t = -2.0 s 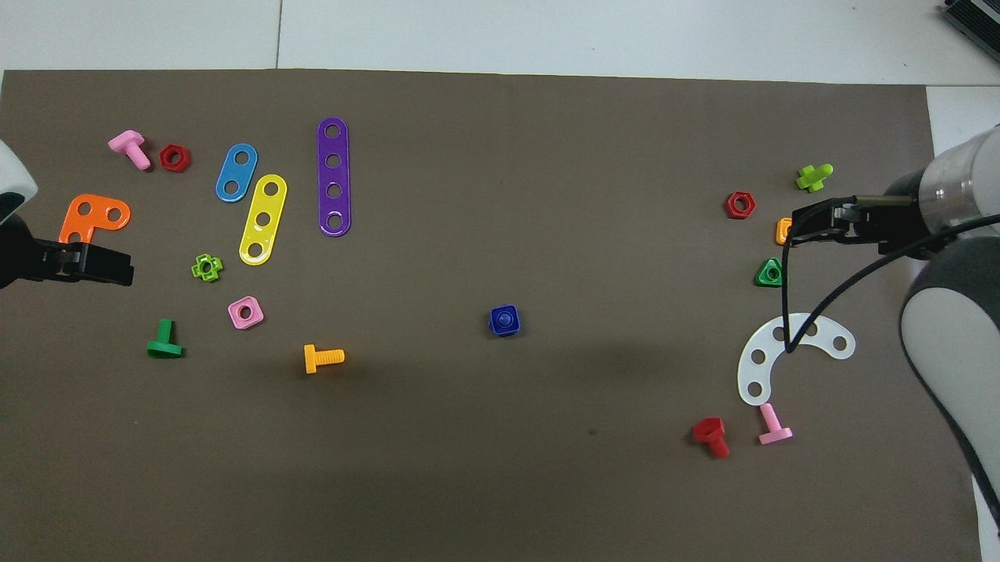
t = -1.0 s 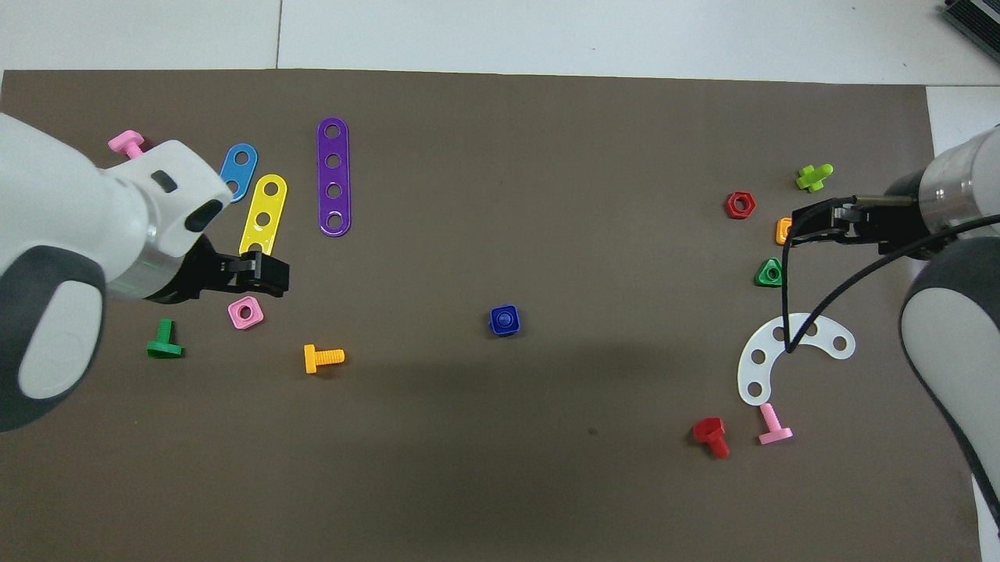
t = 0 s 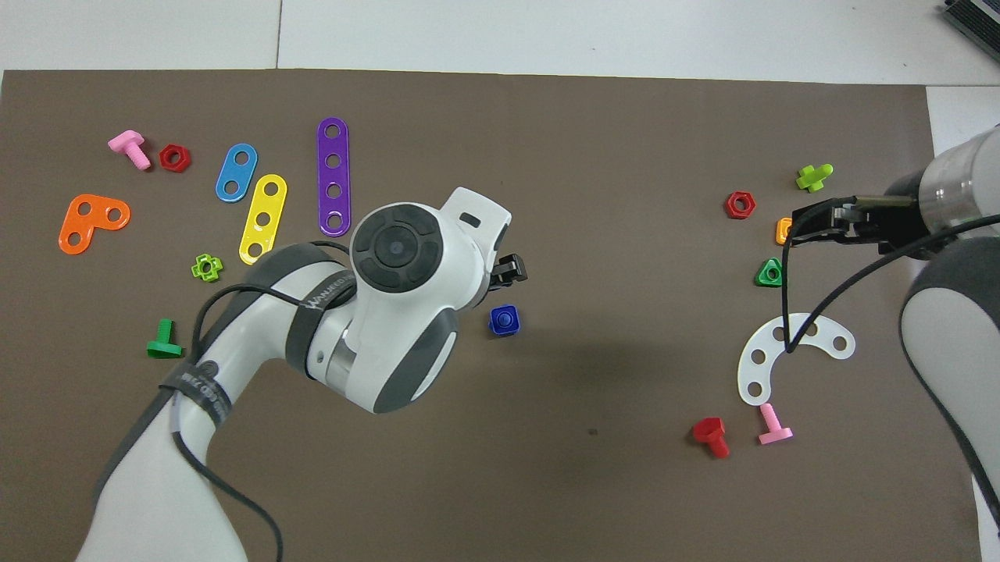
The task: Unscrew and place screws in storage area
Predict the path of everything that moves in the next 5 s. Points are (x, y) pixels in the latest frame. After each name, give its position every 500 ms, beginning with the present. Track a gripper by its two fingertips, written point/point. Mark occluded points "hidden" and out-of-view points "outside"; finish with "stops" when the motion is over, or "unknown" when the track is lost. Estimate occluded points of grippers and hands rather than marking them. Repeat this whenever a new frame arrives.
blue square nut: (505, 320) hidden hidden hidden hidden hidden (447, 263) (318, 254) (308, 275) stops
robot's left gripper: (524, 292)/(475, 306) (520, 304)/(477, 313) (527, 321)/(488, 328) (519, 322)/(492, 326) (517, 317)/(491, 321) (497, 289)/(469, 293) (411, 237)/(382, 238) (322, 262)/(296, 256) (316, 284)/(284, 276) (306, 269)/(251, 256) (186, 265)/(123, 257)
robot's right gripper: (880, 244)/(799, 236) (880, 244)/(799, 236) (880, 244)/(799, 236) (880, 244)/(799, 236) (881, 244)/(799, 236) (881, 244)/(799, 236) (838, 240)/(759, 236) (647, 257)/(578, 254) (555, 274)/(495, 273) (538, 285)/(482, 287) (532, 294)/(489, 296)

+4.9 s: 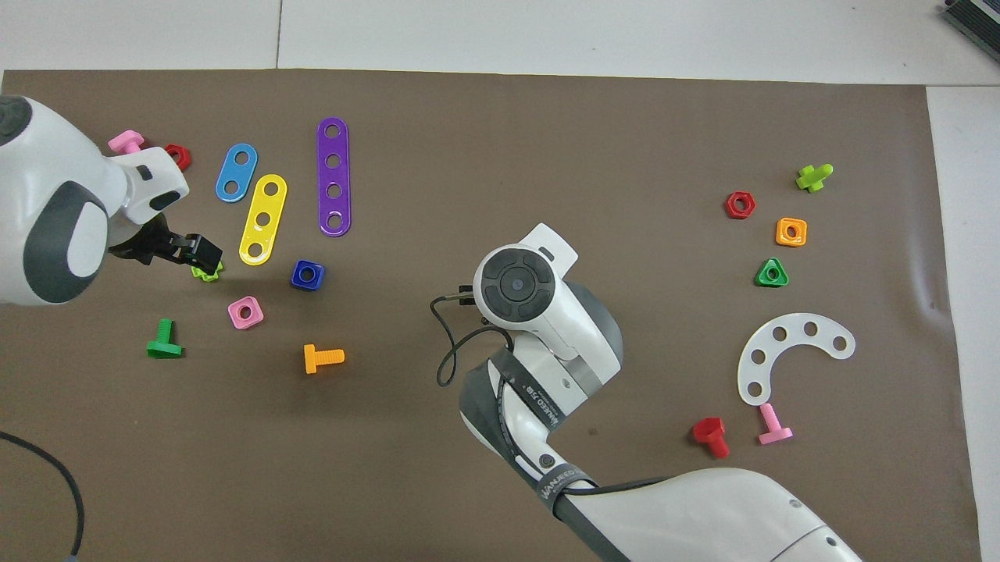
blue triangle-head screw: hidden hidden hidden hidden hidden hidden (639, 278) (699, 269) (714, 259) stops
robot's left gripper: (209, 265)/(148, 256) (121, 265)/(46, 260) (59, 262)/outside (71, 249)/outside (74, 247)/outside (74, 246)/outside (71, 245)/outside (54, 235)/outside (45, 222)/outside stops
robot's right gripper: (534, 292)/(485, 294) (531, 298)/(493, 299) (522, 305)/(490, 306) (518, 304)/(494, 305) (515, 304)/(498, 305) (546, 290)/(534, 289) (664, 271)/(653, 269) (722, 262)/(710, 260) (729, 256)/(717, 254) (740, 255)/(706, 251) (806, 228)/(741, 218)

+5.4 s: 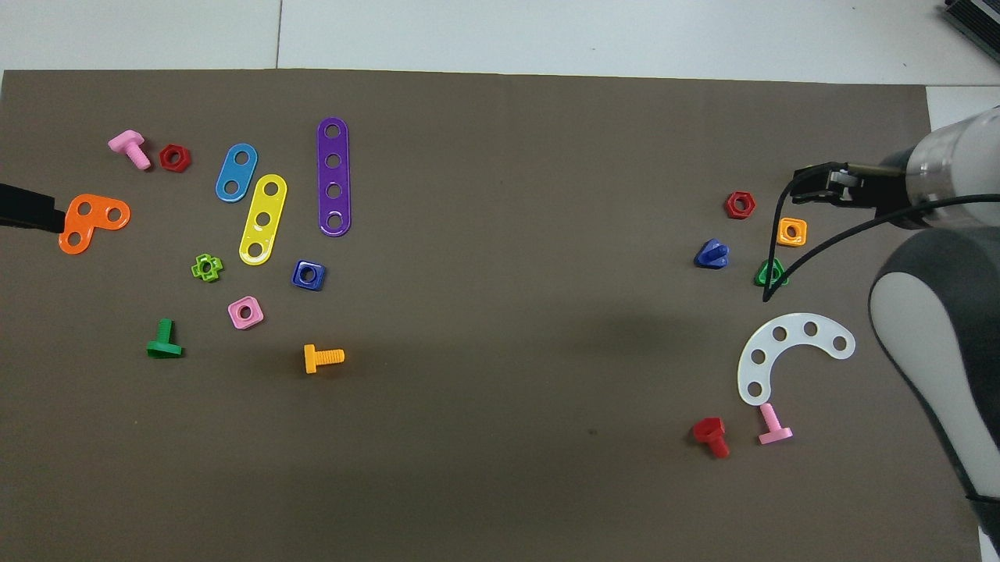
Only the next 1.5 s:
robot's right gripper: (884, 208)/(806, 193) (951, 227)/(861, 215) (933, 251)/(844, 240) (926, 265)/(839, 255)

